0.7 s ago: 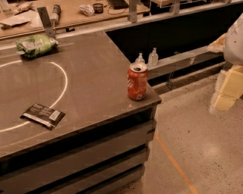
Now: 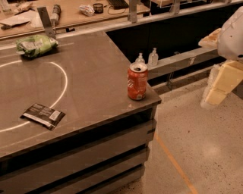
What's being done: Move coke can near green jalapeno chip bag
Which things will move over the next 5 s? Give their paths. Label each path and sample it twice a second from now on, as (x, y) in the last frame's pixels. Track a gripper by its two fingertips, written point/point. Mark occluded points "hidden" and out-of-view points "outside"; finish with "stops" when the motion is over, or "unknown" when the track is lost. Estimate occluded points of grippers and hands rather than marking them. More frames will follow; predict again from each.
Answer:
red coke can: (137, 81) (137, 81) (137, 81) (137, 81) (137, 81) (136, 82) (136, 82) (131, 70) (122, 50) (99, 29) (87, 22)
robot gripper with yellow fingers: (205, 106)/(200, 43) (179, 96)/(175, 37) (156, 92)/(155, 37) (141, 92)/(143, 41) (136, 94)/(140, 47) (131, 88)/(135, 56) (127, 83)/(129, 65) (122, 72)/(124, 54) (114, 50)/(115, 33) (89, 28)/(92, 10) (76, 20)/(80, 3)

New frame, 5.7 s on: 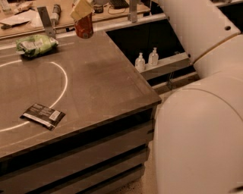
red coke can: (82, 19) (79, 19) (77, 21) (73, 27) (71, 32) (70, 35) (72, 37) (74, 38) stops
robot gripper with yellow fingers: (72, 17)/(76, 2) (69, 16)/(73, 3) (67, 18)/(71, 8) (63, 24)/(68, 14) (61, 30)/(66, 19) (60, 33)/(67, 20) (60, 36)/(72, 15) (60, 39)/(76, 10) (67, 40)/(85, 8) (74, 41)/(92, 8) (77, 42)/(93, 9)

